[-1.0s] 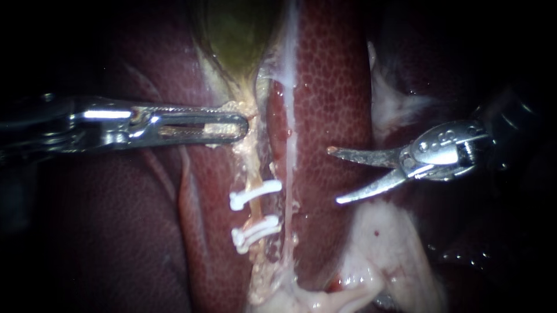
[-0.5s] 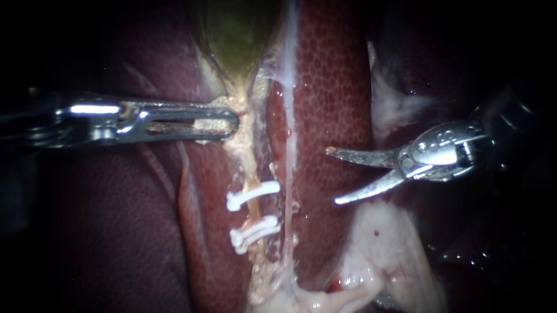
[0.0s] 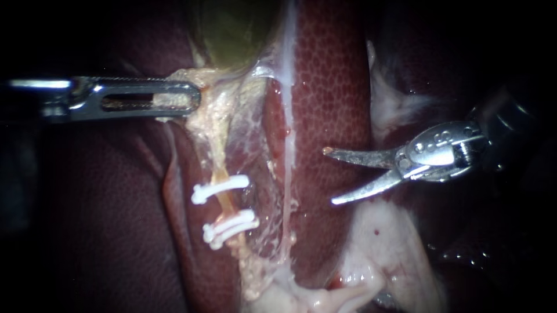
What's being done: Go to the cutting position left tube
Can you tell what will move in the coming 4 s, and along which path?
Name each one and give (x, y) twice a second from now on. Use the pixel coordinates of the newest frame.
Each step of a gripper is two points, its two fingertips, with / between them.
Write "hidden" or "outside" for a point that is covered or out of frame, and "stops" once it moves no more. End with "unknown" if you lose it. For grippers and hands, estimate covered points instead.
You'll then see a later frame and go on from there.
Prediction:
right gripper: (324, 151)/(332, 202) (303, 161)/(311, 211) (250, 176)/(252, 222) (231, 187)/(227, 228) (222, 198)/(214, 235) (211, 200)/(206, 238) (186, 203)/(193, 242) (177, 204)/(184, 243) (176, 203)/(183, 242)

